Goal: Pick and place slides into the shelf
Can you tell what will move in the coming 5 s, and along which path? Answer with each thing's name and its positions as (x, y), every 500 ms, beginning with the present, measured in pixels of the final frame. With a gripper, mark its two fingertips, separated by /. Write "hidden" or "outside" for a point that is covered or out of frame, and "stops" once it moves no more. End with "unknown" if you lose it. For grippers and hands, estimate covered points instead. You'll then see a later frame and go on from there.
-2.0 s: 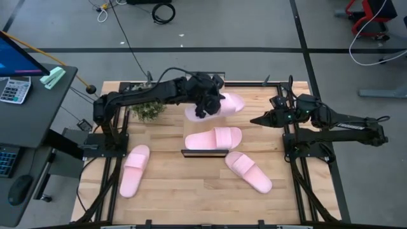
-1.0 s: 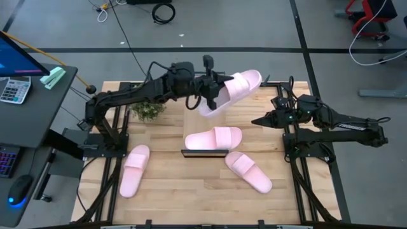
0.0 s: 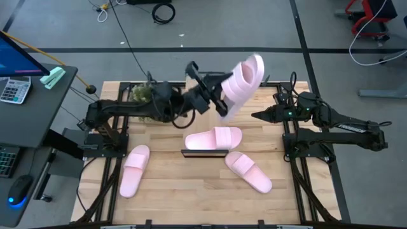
pink slide sandal: (241, 87) (217, 99) (214, 104) (211, 109) (208, 112) (210, 114) (211, 116) (211, 118) stops
robot's left gripper: (232, 73)/(232, 73) (212, 87)/(212, 87) (210, 93)/(210, 93) (214, 102)/(214, 102) (214, 106)/(213, 106) (216, 108)/(216, 108) (217, 111)/(217, 111) stops

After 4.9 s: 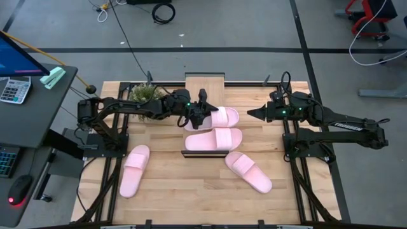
robot's left gripper: (218, 112)/(217, 114) (218, 111)/(218, 112) (219, 114)/(219, 115) (219, 111)/(218, 115) (219, 109)/(218, 115) (217, 110)/(215, 116) (216, 110)/(215, 115) (216, 111)/(214, 117) (215, 113)/(212, 119) (215, 116)/(213, 123) (216, 117)/(214, 124)

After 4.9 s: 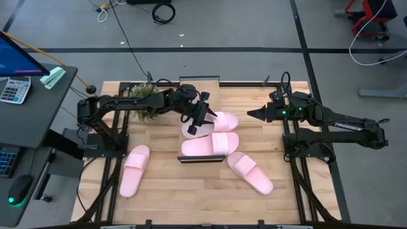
robot's left gripper: (217, 117)/(214, 123) (213, 118)/(210, 125) (210, 116)/(207, 122) (208, 114)/(205, 120) (199, 115)/(197, 122) (193, 133)/(191, 141) (194, 130)/(193, 135) (193, 130)/(192, 135) (192, 129)/(192, 134) (182, 127)/(182, 133) (163, 143)/(163, 149)
robot's right gripper: (247, 113)/(247, 113) (247, 113)/(247, 114) (247, 113)/(247, 114) (247, 114)/(247, 114) (247, 115)/(247, 115) (247, 115)/(247, 116) (247, 116)/(247, 116) (247, 117)/(247, 117) (247, 118)/(247, 118) (247, 119)/(248, 119) (248, 123)/(248, 121)

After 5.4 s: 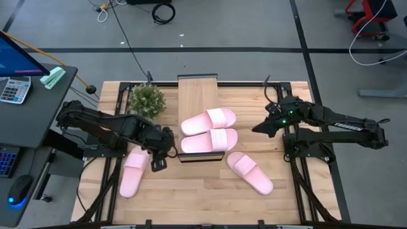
robot's left gripper: (166, 152)/(167, 157) (172, 151)/(173, 156) (173, 147)/(174, 152) (173, 147)/(174, 152) (182, 145)/(183, 150) stops
robot's right gripper: (252, 131)/(252, 129) (260, 149)/(260, 146) (260, 161)/(260, 157) (265, 172)/(267, 168) (267, 178)/(271, 176) (260, 176)/(266, 174) (258, 172)/(261, 167) (256, 168)/(258, 160) (254, 165)/(254, 156) (251, 166)/(249, 156) (246, 162)/(246, 158)

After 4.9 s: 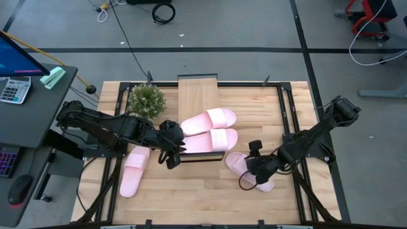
pink slide sandal: (250, 172) (259, 169) (268, 162) (261, 140) (247, 124) (235, 117) (227, 109) (224, 104) (223, 107) stops
robot's left gripper: (185, 145)/(186, 149) (184, 145)/(186, 149) (184, 144)/(185, 149) (191, 139)/(192, 144) (206, 130)/(206, 136) (209, 125)/(209, 130) (216, 117)/(216, 122) (220, 120)/(219, 124) (226, 119)/(224, 125) (228, 112)/(223, 125) (229, 116)/(224, 128)
robot's right gripper: (246, 165)/(244, 158) (259, 157)/(259, 156) (267, 149)/(267, 149) (264, 125)/(264, 125) (251, 117)/(251, 117) (240, 109)/(241, 109) (231, 103)/(232, 103) (229, 100)/(229, 100) stops

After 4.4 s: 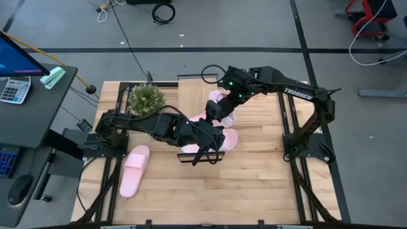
pink slide sandal: (222, 108) (221, 109) (221, 110) (220, 111) (217, 108) (209, 103) (203, 98) (199, 99) (196, 93) (195, 86) (192, 82)
robot's left gripper: (228, 114)/(223, 126) (229, 114)/(224, 126) (231, 118)/(226, 127) (229, 119)/(227, 122) (224, 115)/(223, 118) (216, 111)/(215, 114) (208, 107)/(207, 111) (200, 102)/(200, 107) (187, 94)/(188, 98) (182, 84)/(183, 88) (177, 76)/(177, 80)
robot's right gripper: (228, 103)/(228, 103) (227, 103)/(228, 103) (227, 104)/(227, 104) (226, 104)/(226, 104) (225, 103)/(229, 99) (225, 98)/(228, 94) (223, 94)/(227, 91) (227, 88)/(230, 84) stops

